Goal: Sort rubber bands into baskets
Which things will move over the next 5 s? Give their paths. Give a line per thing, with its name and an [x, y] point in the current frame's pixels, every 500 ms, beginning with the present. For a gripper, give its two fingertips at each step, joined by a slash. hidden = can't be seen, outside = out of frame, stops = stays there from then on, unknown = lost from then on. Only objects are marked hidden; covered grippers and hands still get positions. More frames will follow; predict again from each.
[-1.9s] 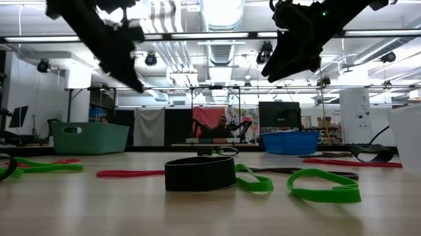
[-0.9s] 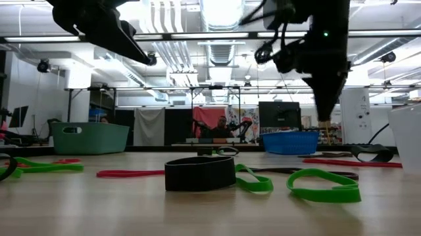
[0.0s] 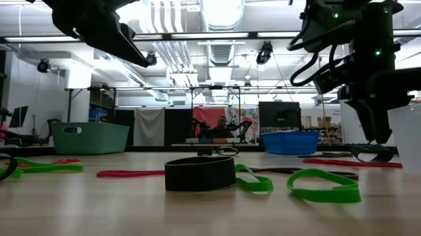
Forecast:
thin black rubber band: [320, 155] [320, 155] [320, 155] [320, 155] [311, 154] [269, 111] [263, 90] [283, 104] [286, 110] hidden hidden
robot's left gripper: [147, 65]/[143, 63] [153, 62]/[149, 61] [153, 62]/[150, 60] [153, 62]/[150, 60] [154, 61]/[151, 60] [156, 58]/[153, 56] [158, 61]/[156, 59] [168, 60]/[166, 59] stops
robot's right gripper: [382, 141]/[372, 138] [327, 131]/[325, 127] [306, 140]/[302, 137] [316, 163]/[310, 159] [305, 159]/[305, 159] [258, 96]/[258, 96] [250, 54]/[250, 54] [278, 76]/[278, 76] [282, 84]/[282, 84] [280, 86]/[282, 86] [279, 88]/[284, 87]

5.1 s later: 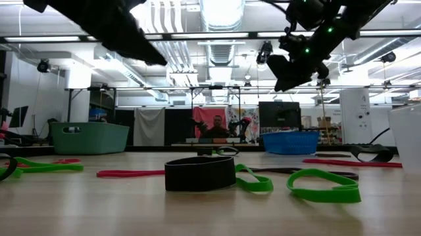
long red rubber band: [47, 163] [47, 163] [47, 163] [47, 163] [47, 163] [47, 163] [51, 163] [66, 163] [82, 164] [95, 165] [95, 165]
robot's left gripper: [165, 63]/[163, 61] [120, 82]/[115, 77] [86, 101]/[72, 97] [83, 127]/[68, 127] [70, 156]/[53, 160] [64, 163]/[47, 167] [65, 165]/[65, 165] [87, 144]/[87, 144] [103, 89]/[103, 89] [102, 41]/[102, 41] [96, 103]/[95, 102]
robot's right gripper: [276, 88]/[281, 88] [268, 85]/[271, 86] [265, 78]/[268, 79] [265, 77]/[267, 78] [266, 78]/[269, 80] [266, 79]/[269, 81] [267, 80]/[269, 81] [267, 80]/[269, 81] [267, 78]/[269, 80] stops

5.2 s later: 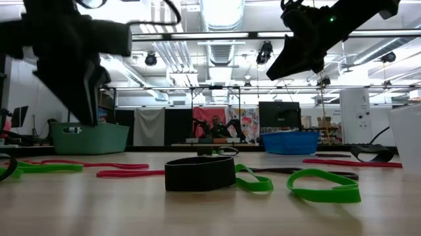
robot's left gripper: [93, 126]/[89, 126] [95, 153]/[89, 158] [91, 169]/[86, 175] [88, 165]/[87, 165] [102, 116]/[102, 116] [67, 130]/[66, 129] [72, 161]/[73, 163] [77, 164]/[78, 168] [74, 163]/[74, 166] [68, 162]/[67, 166] [68, 162]/[67, 164]

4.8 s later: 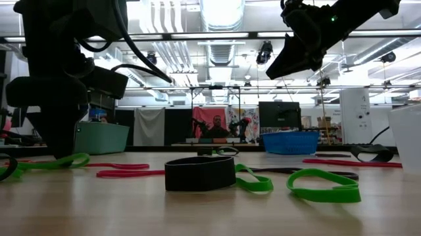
robot's left gripper: [68, 162]/[67, 165] [70, 157]/[69, 159] [96, 158]/[96, 160] [93, 169]/[93, 172] [102, 163]/[102, 163] [125, 113]/[125, 113] outside outside outside [45, 56]/[31, 52] [115, 67]/[108, 67]
robot's right gripper: [267, 74]/[270, 76] [267, 74]/[270, 76] [267, 74]/[270, 76] [268, 75]/[270, 77] [268, 76]/[271, 77] [268, 76]/[271, 77] [268, 76]/[271, 77] [268, 76]/[271, 77] [268, 76]/[271, 78] [260, 63]/[262, 67] [233, 75]/[234, 77]

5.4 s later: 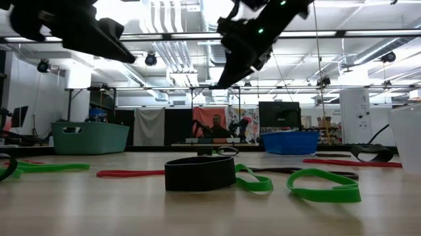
short black rubber band: [227, 151] [227, 151] [227, 151] [220, 139] [209, 119] [198, 98] [193, 90] [193, 90] [193, 90] [176, 93] [129, 99]
robot's left gripper: [133, 60]/[129, 60] [138, 60]/[138, 61] [138, 64]/[139, 66] [143, 65]/[141, 65] [157, 58]/[156, 58] [173, 65]/[172, 63] [187, 78]/[185, 78] [186, 81]/[186, 81] [185, 82]/[185, 82] [174, 85]/[174, 85] [130, 91]/[130, 91]
robot's right gripper: [220, 87]/[224, 87] [222, 122]/[227, 121] [227, 139]/[232, 136] [226, 155]/[231, 152] [225, 138]/[225, 138] [202, 101]/[202, 101] [195, 90]/[195, 91] [195, 90]/[195, 90] [194, 90]/[194, 90] [218, 85]/[219, 86] [223, 61]/[226, 63]

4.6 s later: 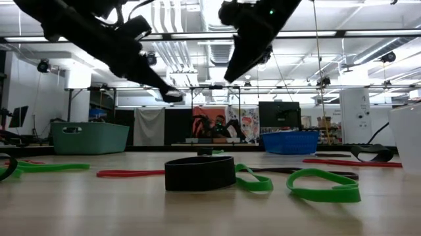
short black rubber band: [172, 94] [118, 100] [105, 120] hidden hidden hidden hidden hidden hidden hidden hidden
long red rubber band: [353, 163] [353, 163] [353, 163] [353, 163] [353, 163] [353, 163] [353, 163] [342, 158] [315, 144] [288, 130] [225, 76]
robot's left gripper: [167, 88]/[167, 88] [118, 95]/[118, 95] [101, 111]/[102, 112] [100, 108]/[104, 113] [147, 80]/[149, 82] [146, 74]/[140, 75] [151, 71]/[147, 72] [160, 62]/[157, 62] [168, 60]/[165, 59] [174, 48]/[173, 44] [170, 49]/[167, 39]
robot's right gripper: [227, 79]/[229, 80] [223, 64]/[226, 66] [222, 72]/[225, 73] [235, 82]/[238, 82] [294, 112]/[293, 112] [328, 134]/[333, 133] [313, 137]/[321, 138] [327, 163]/[334, 161] [321, 170]/[321, 170] [285, 128]/[285, 129] [205, 54]/[205, 54]

